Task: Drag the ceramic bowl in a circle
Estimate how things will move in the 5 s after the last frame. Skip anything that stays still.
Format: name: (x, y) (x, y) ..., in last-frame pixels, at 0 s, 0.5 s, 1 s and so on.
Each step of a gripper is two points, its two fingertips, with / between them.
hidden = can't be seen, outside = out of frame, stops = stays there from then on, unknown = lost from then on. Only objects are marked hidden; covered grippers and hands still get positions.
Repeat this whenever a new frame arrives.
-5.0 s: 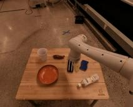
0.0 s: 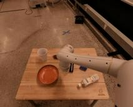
robot's right gripper: (65, 76)/(61, 70) (66, 77)/(61, 71) (67, 78)/(62, 72) (67, 81)/(62, 75) (65, 82)/(60, 76) (64, 83)/(59, 77) (70, 85)/(61, 75) (60, 84)/(50, 74) (52, 85)/(41, 77) (54, 84)/(45, 78) (54, 82)/(52, 80)

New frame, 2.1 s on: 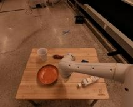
orange ceramic bowl: (48, 75) (48, 75) (48, 75) (48, 75) (48, 75) (48, 75) (48, 75) (51, 75) (53, 75) (55, 76) (57, 76)
robot's right gripper: (65, 82)/(61, 76) (64, 84)/(60, 77) (69, 85)/(60, 74) (58, 84)/(48, 74) (52, 85)/(41, 77) (54, 84)/(46, 78) (54, 82)/(53, 81) (58, 82)/(55, 80) (60, 83)/(56, 79) (64, 82)/(60, 79) (67, 83)/(61, 78)

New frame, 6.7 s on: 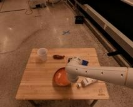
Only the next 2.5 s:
orange ceramic bowl: (64, 77) (63, 79) (63, 80) (62, 82) (54, 81) (47, 79)
robot's right gripper: (71, 85)/(67, 82) (71, 87)/(67, 83) (70, 89)/(66, 85) (67, 90)/(66, 88) (58, 90)/(56, 89) (53, 84)/(51, 83)

